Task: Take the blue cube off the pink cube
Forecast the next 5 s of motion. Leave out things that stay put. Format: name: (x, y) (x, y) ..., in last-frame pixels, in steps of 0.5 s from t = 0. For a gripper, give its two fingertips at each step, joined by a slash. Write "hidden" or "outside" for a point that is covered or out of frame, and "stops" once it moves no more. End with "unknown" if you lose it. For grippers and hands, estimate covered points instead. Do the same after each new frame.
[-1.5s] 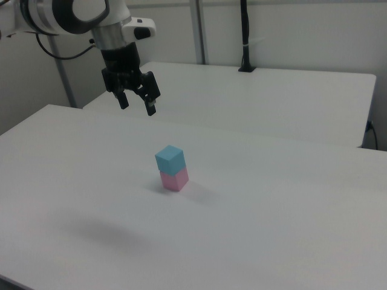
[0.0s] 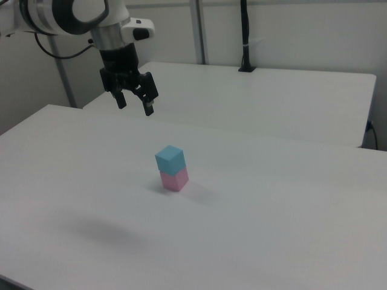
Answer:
blue cube: (171, 160) (171, 160) (171, 160) (171, 160) (171, 160) (171, 160) (174, 160) (187, 159) (202, 179) (217, 204) (232, 229)
gripper: (149, 114)/(124, 107) (158, 124)/(131, 120) (169, 137)/(143, 132) (174, 150)/(152, 143) (178, 157)/(158, 148) (175, 163)/(155, 154) (172, 163)/(160, 157) (188, 157)/(173, 152) (219, 203)/(200, 199) (240, 234)/(221, 229) (249, 239)/(218, 230)

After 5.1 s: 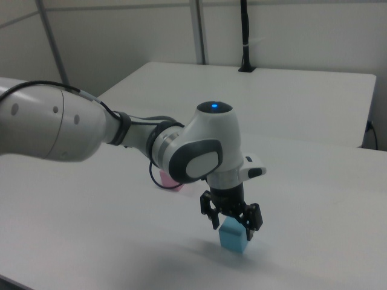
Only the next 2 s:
gripper: (249, 238)/(218, 229) (198, 162)/(173, 149) (144, 126)/(123, 116) (144, 117)/(119, 113) (140, 117)/(116, 112)

